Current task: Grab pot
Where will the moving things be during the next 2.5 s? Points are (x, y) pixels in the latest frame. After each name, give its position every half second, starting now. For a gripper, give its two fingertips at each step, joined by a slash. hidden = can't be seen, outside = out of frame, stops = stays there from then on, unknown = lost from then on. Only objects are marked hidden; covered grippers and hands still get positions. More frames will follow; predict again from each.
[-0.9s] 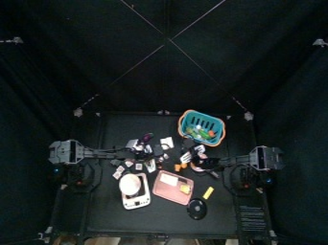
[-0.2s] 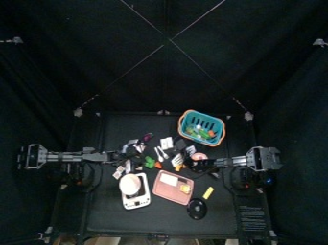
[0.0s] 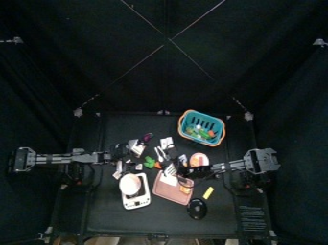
left gripper: (137, 152)/(136, 163) (129, 152)/(128, 162) (124, 151)/(124, 162) stops
right gripper: (160, 161)/(171, 149) (147, 171)/(157, 158) (139, 177)/(148, 163) (138, 177)/(147, 163) stops

